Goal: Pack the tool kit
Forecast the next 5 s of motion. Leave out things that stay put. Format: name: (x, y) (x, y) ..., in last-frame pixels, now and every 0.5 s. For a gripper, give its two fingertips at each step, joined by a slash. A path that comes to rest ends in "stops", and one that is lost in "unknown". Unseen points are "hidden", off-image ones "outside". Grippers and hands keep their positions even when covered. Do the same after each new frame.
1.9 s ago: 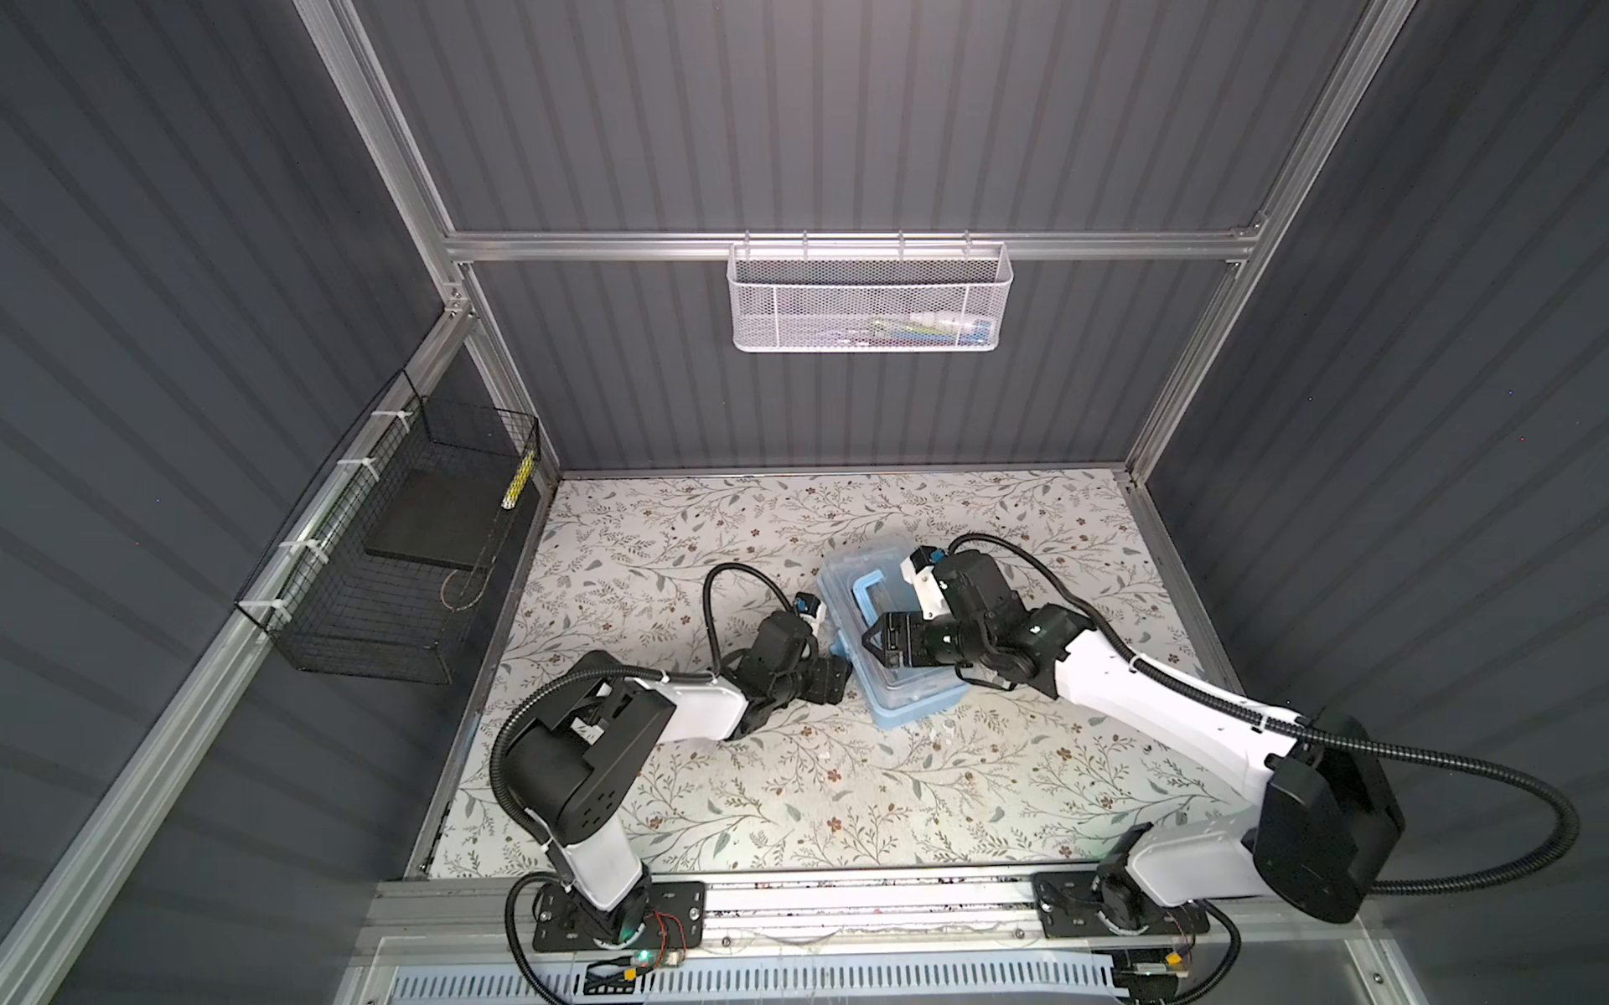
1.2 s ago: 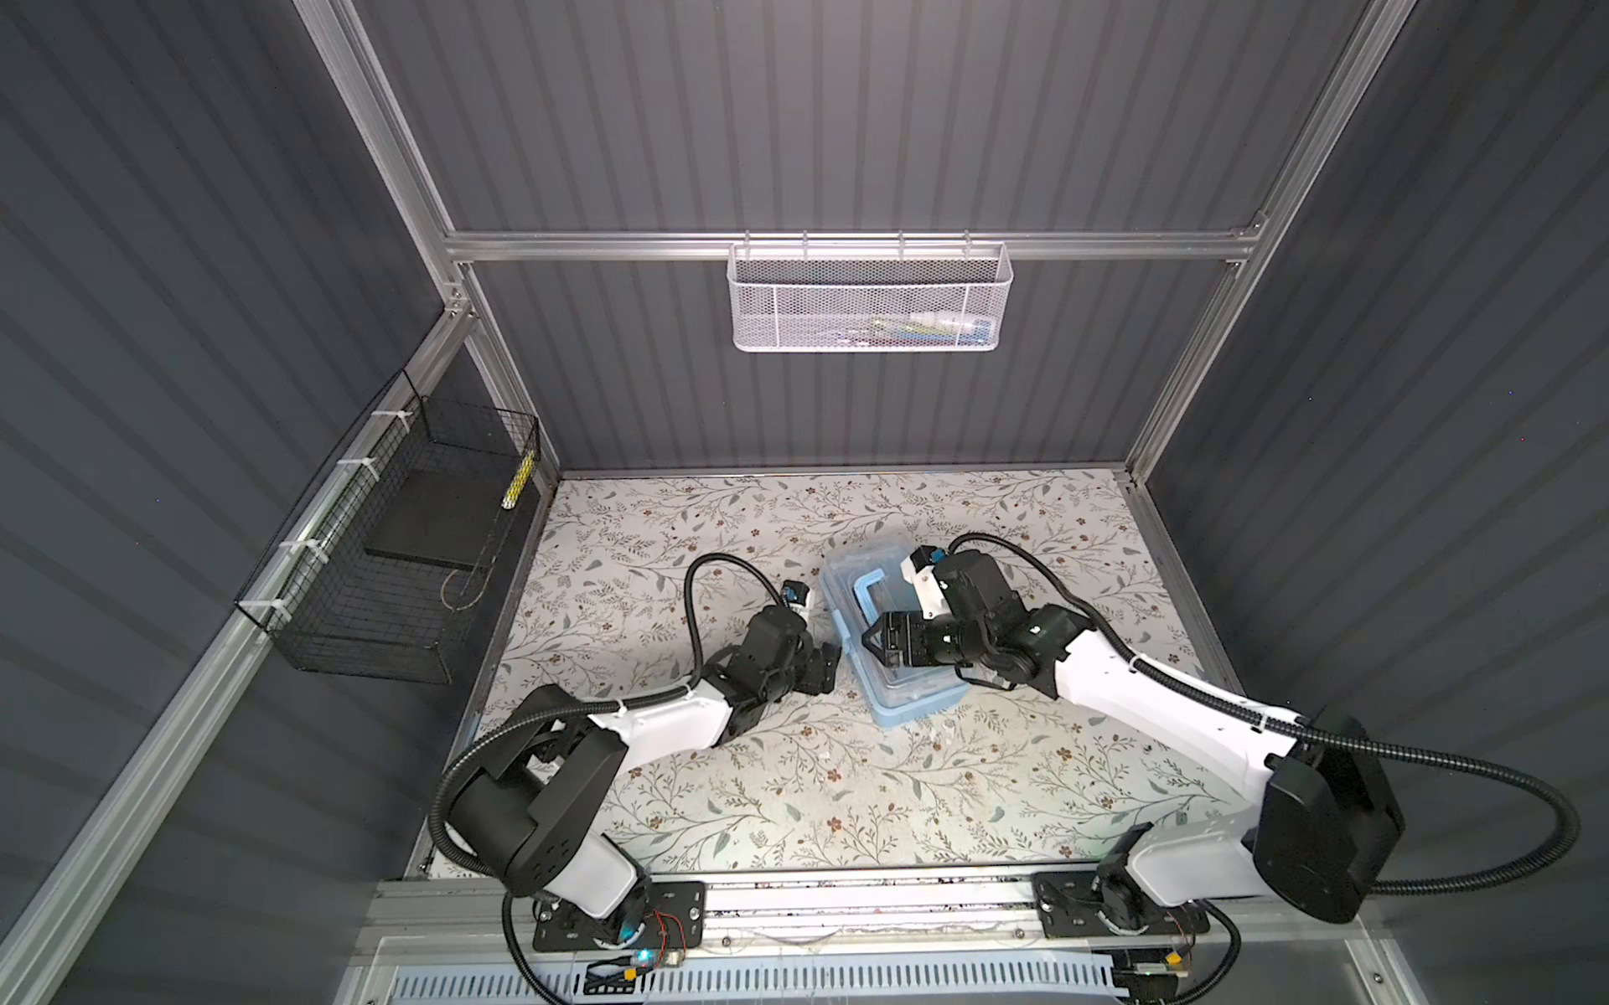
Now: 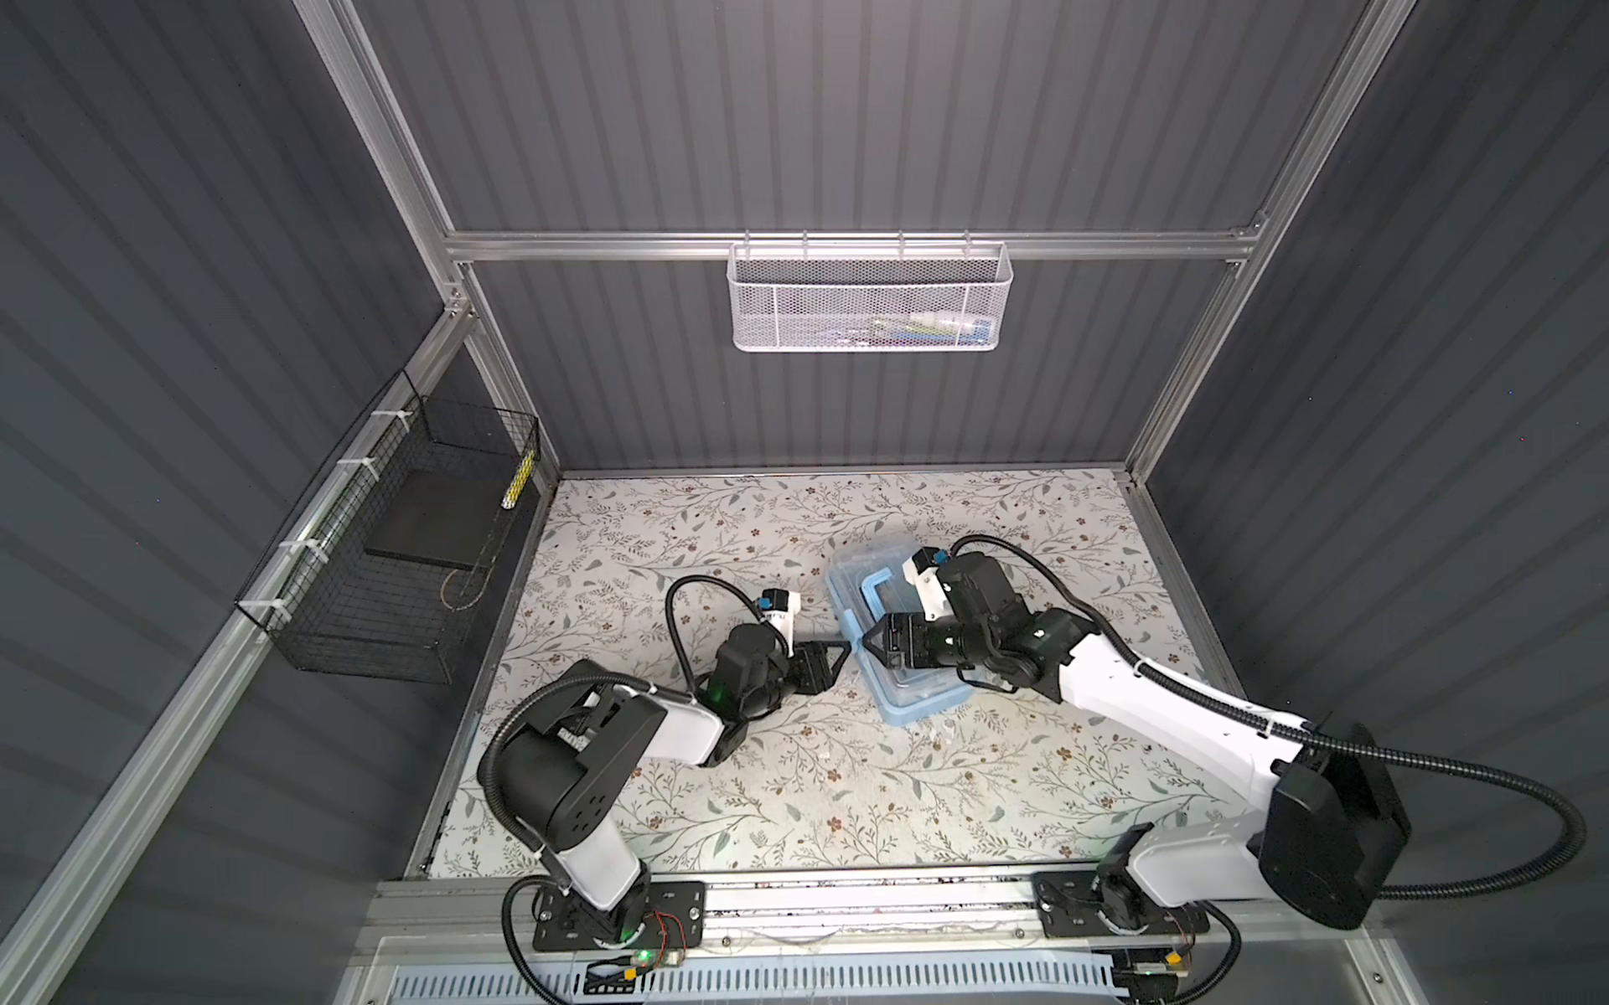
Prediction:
robot's right gripper: (864, 641)/(908, 640) (864, 641)/(907, 640) (864, 641)/(907, 640) (864, 641)/(906, 640) (863, 641)/(906, 640) (897, 570)/(944, 569) (897, 563)/(938, 563) (884, 552)/(922, 552) stops

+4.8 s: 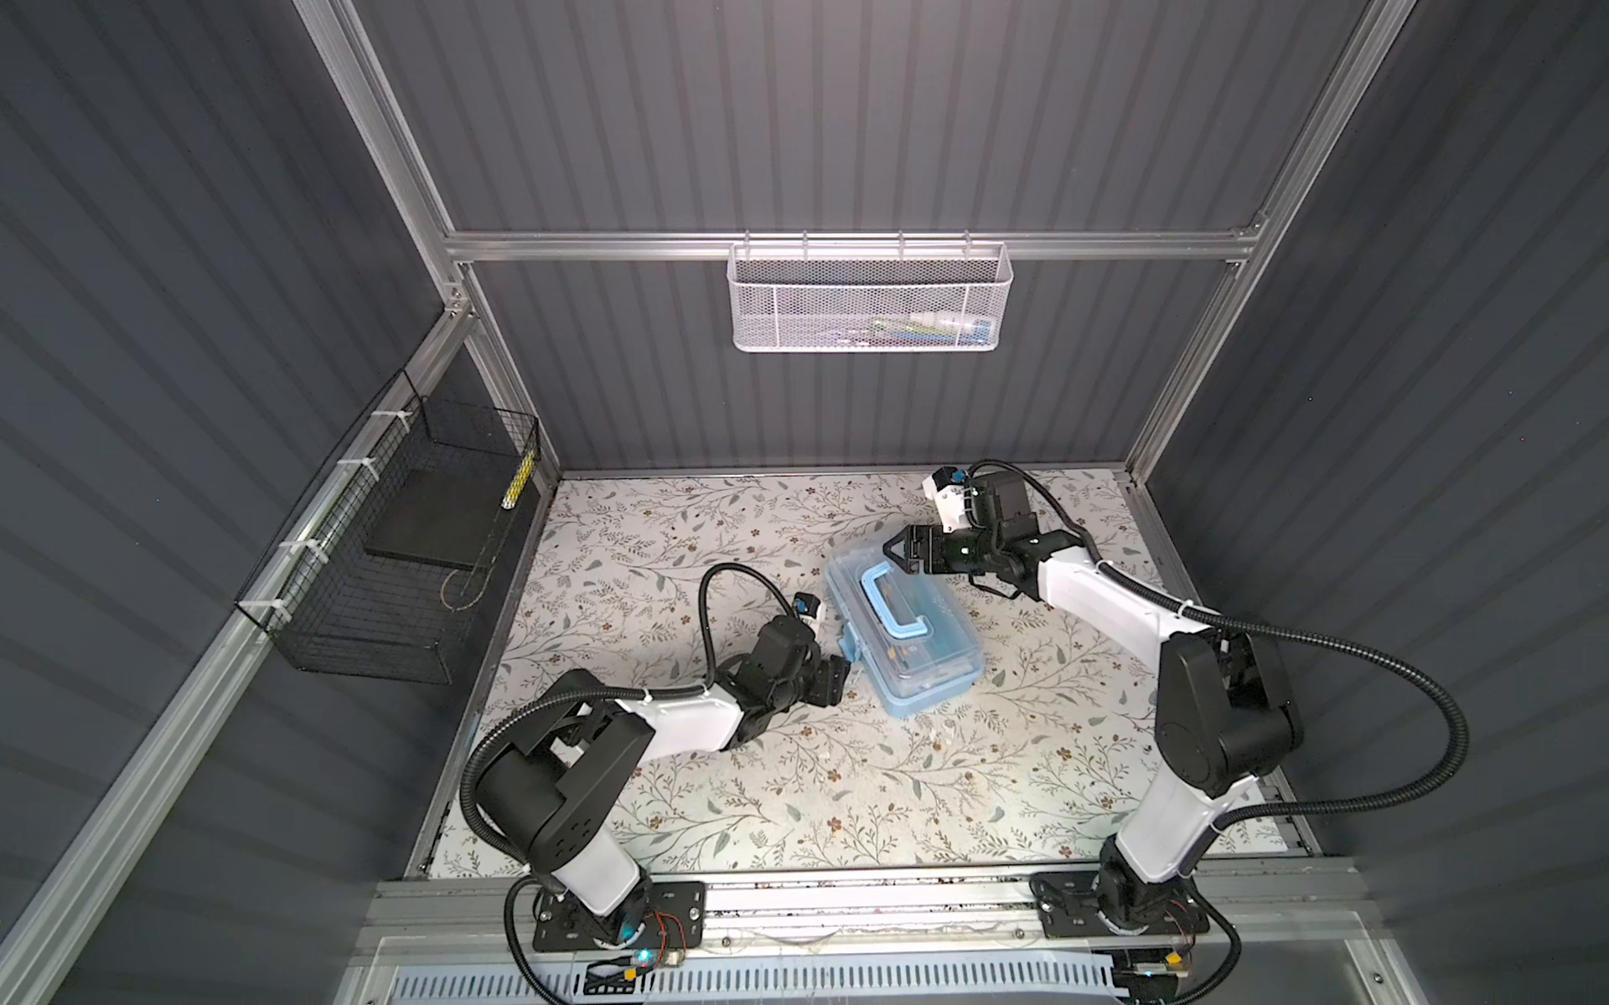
robot's left gripper: (808, 657)/(847, 666) (821, 653)/(864, 666) (817, 648)/(857, 659) (812, 627)/(854, 636) (825, 640)/(858, 640) (840, 630)/(868, 629) (849, 634)/(870, 632) (833, 632)/(855, 633) (837, 643)/(853, 643) stops

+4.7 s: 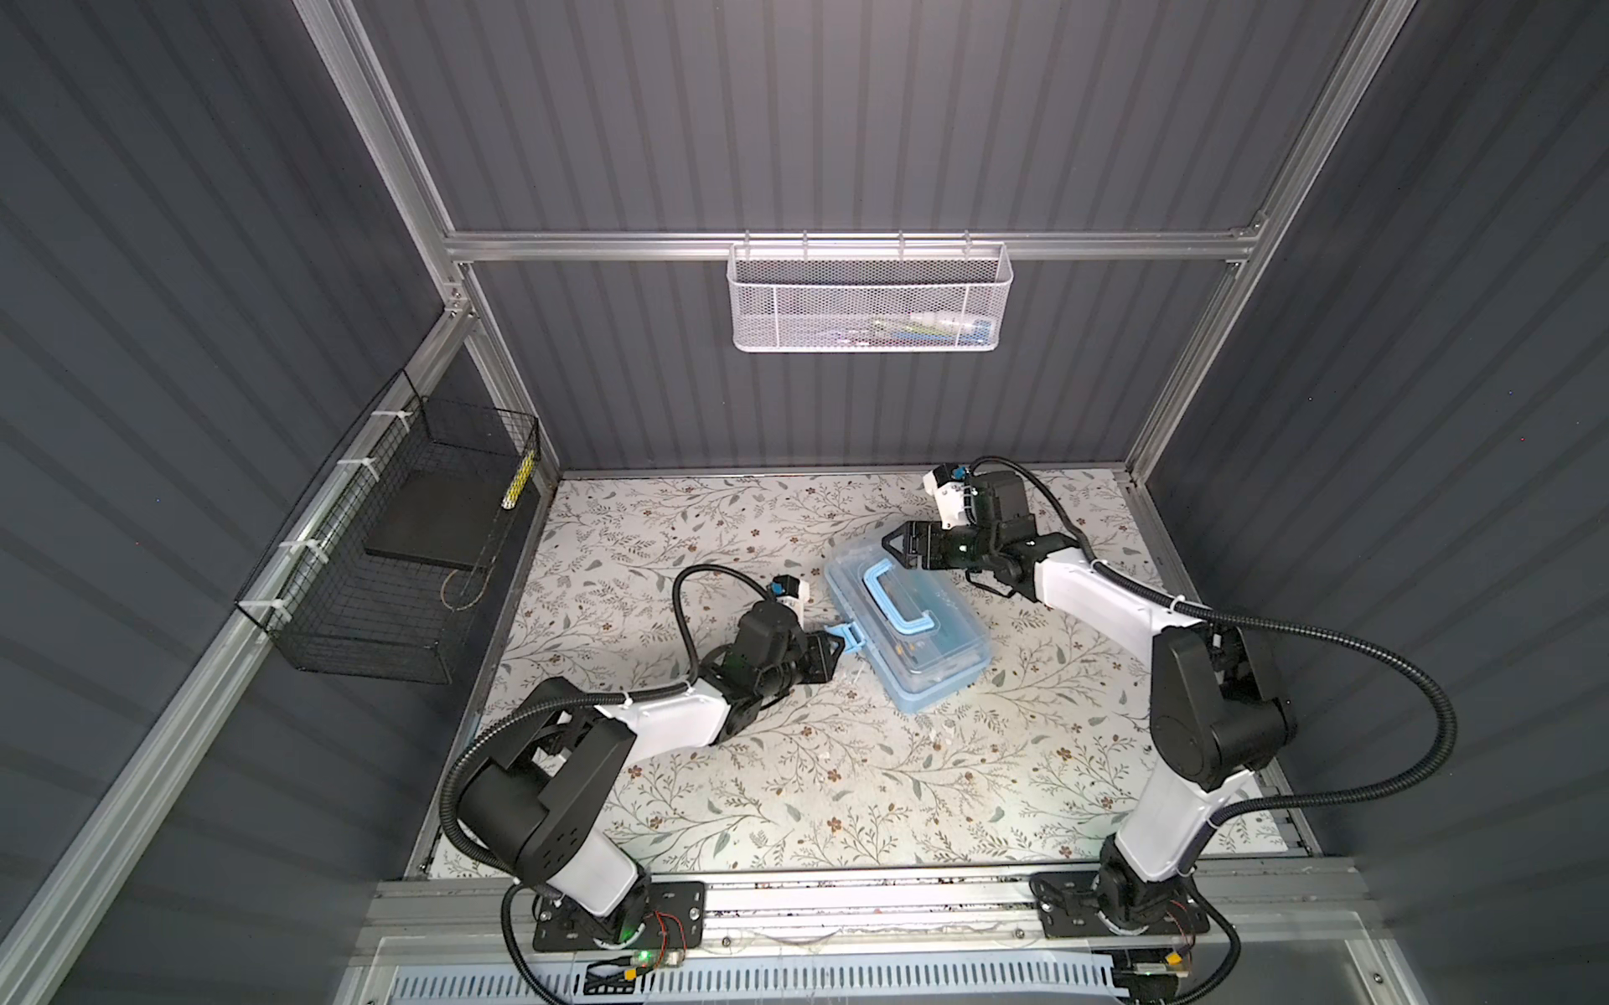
robot's left gripper: (831, 644)/(844, 643) (832, 645)/(843, 643) (851, 632)/(861, 630) (855, 639)/(867, 638) (847, 644)/(858, 642) (856, 625)/(868, 624) (860, 628)/(870, 627) (830, 606)/(844, 605) (821, 669)/(823, 669) (848, 656)/(848, 656) (856, 650)/(856, 650)

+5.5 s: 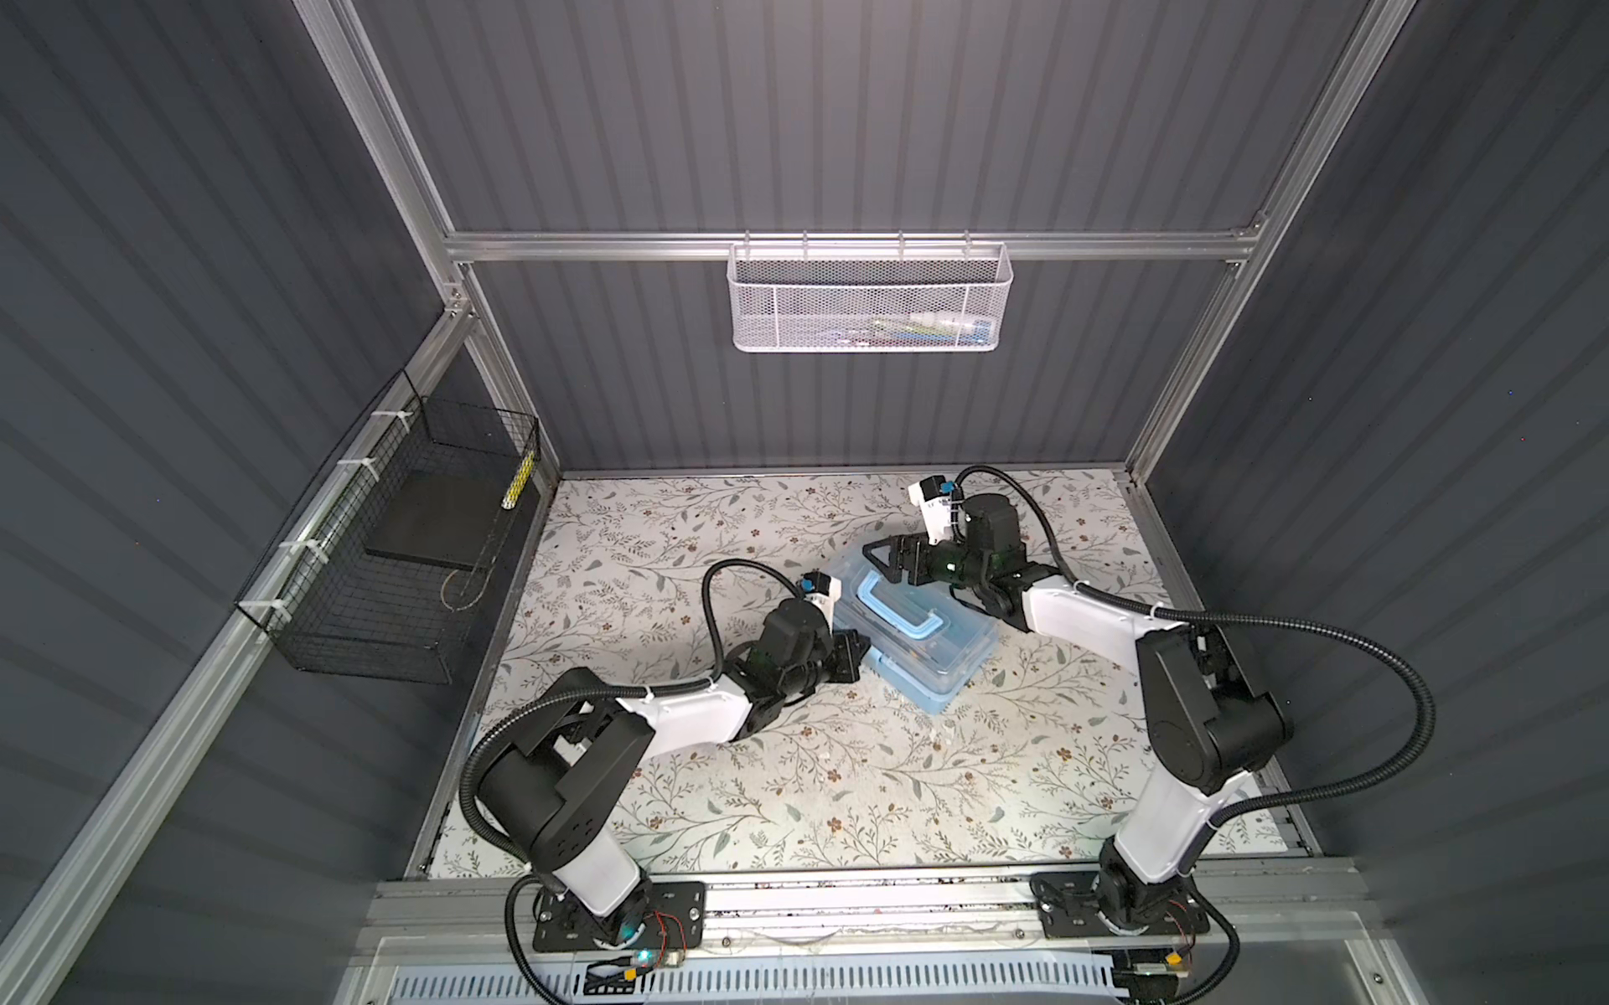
robot's left gripper: (868, 642)/(868, 642) (869, 633)/(870, 633) (830, 641)/(830, 641) (864, 664)/(865, 664) (874, 663)/(875, 663) (857, 662)/(859, 662) (819, 672)/(852, 671) (825, 662)/(860, 662) (805, 655)/(841, 652) (817, 650)/(856, 648) (817, 639)/(856, 638)
robot's right gripper: (861, 555)/(892, 550) (843, 575)/(873, 571) (867, 576)/(902, 576) (914, 568)/(953, 572) (906, 566)/(940, 569) (903, 584)/(937, 588) stops

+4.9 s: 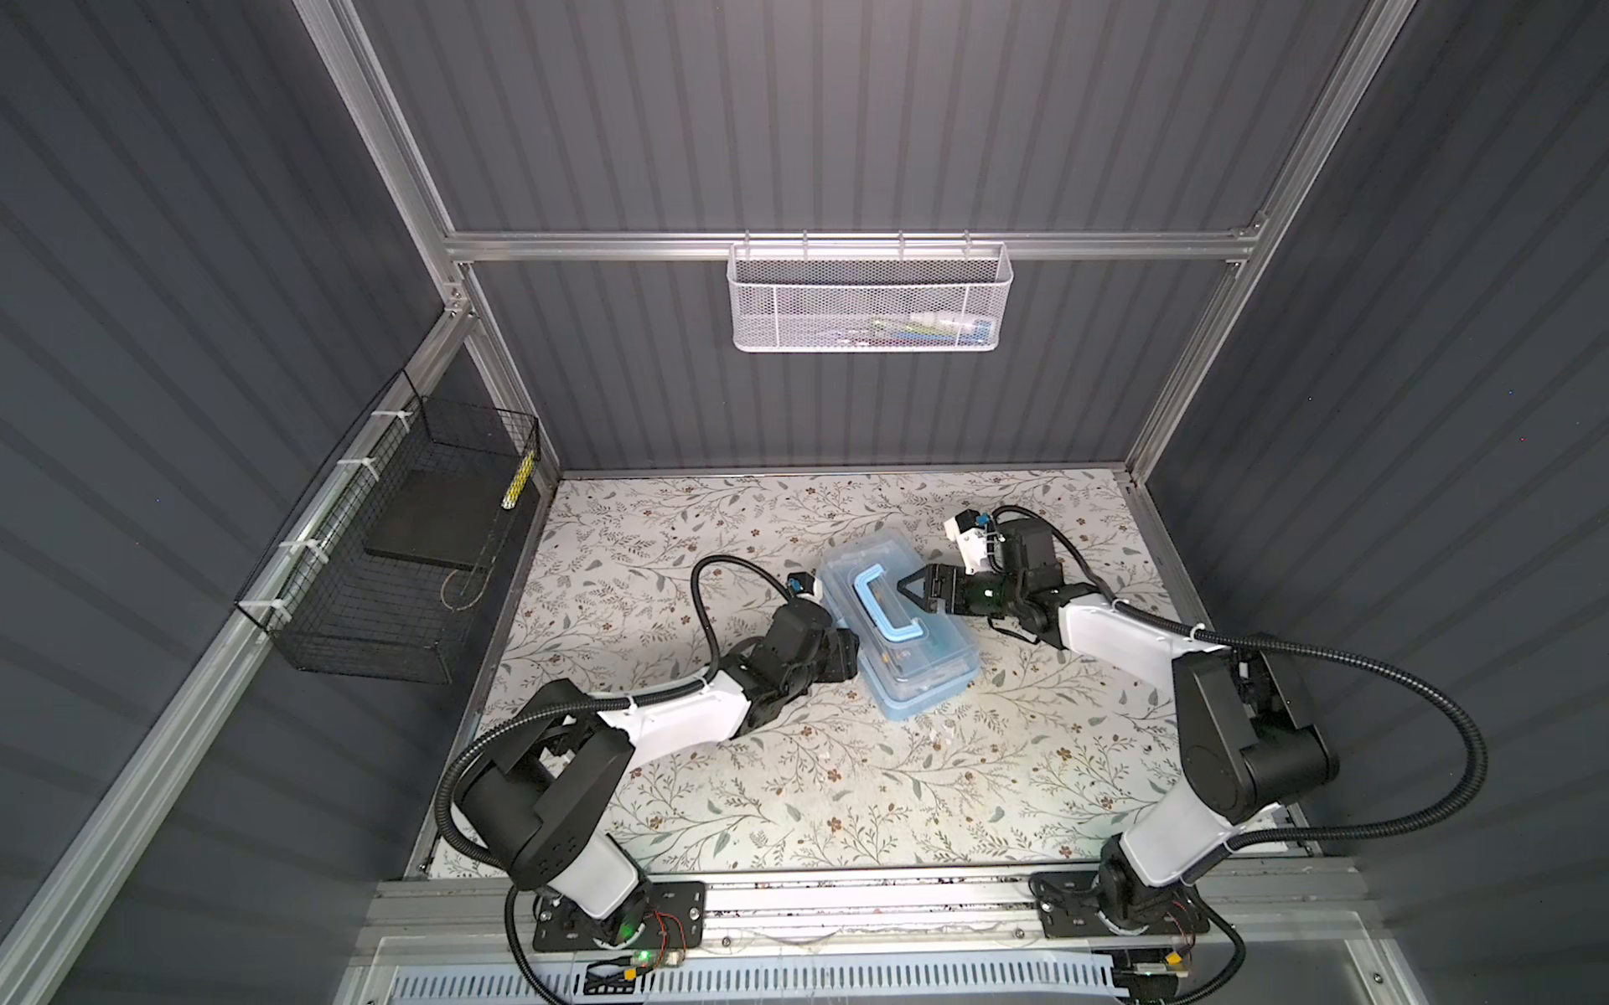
robot's left gripper: (820, 643)/(858, 642) (799, 644)/(836, 642) (803, 653)/(847, 652) (824, 645)/(861, 646) (823, 637)/(856, 637) (799, 647)/(830, 647) (807, 650)/(839, 647) (826, 653)/(841, 651) (826, 649)/(833, 648) stops

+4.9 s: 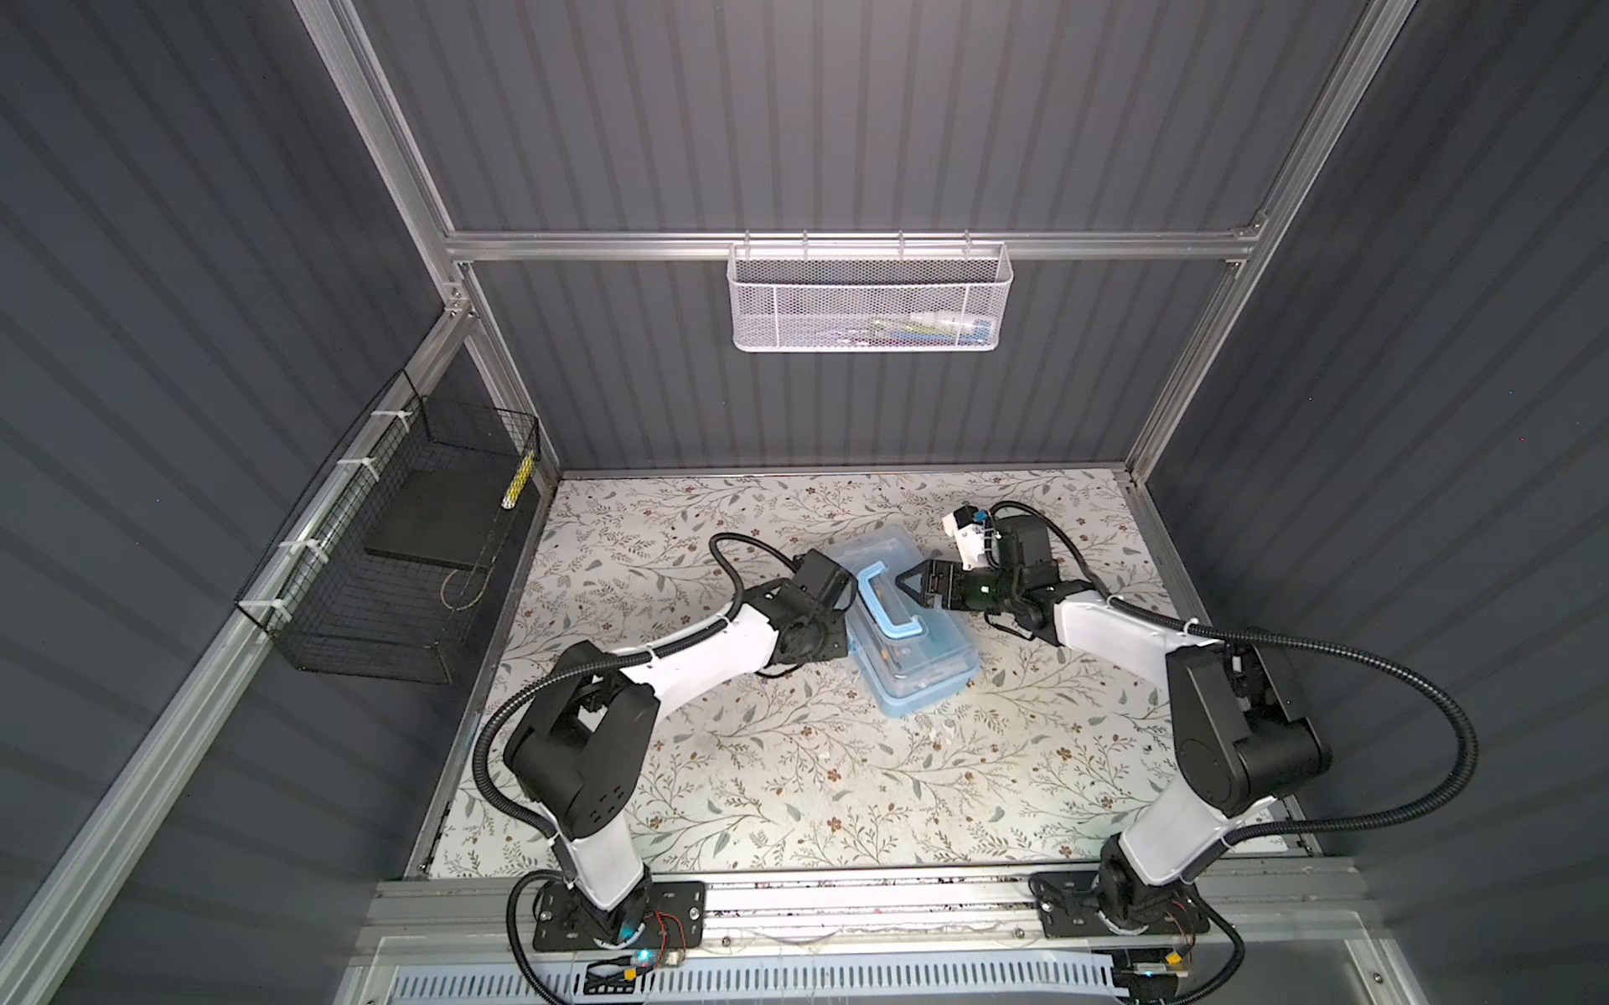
robot's left gripper: (823, 643)/(828, 642) (801, 647)/(831, 646) (748, 660)/(803, 655) (774, 646)/(808, 634) (804, 646)/(822, 640) (809, 648)/(820, 644) (806, 648)/(814, 645) (797, 657)/(804, 655) (779, 664)/(819, 659) (777, 684)/(827, 694) (794, 671)/(844, 683)

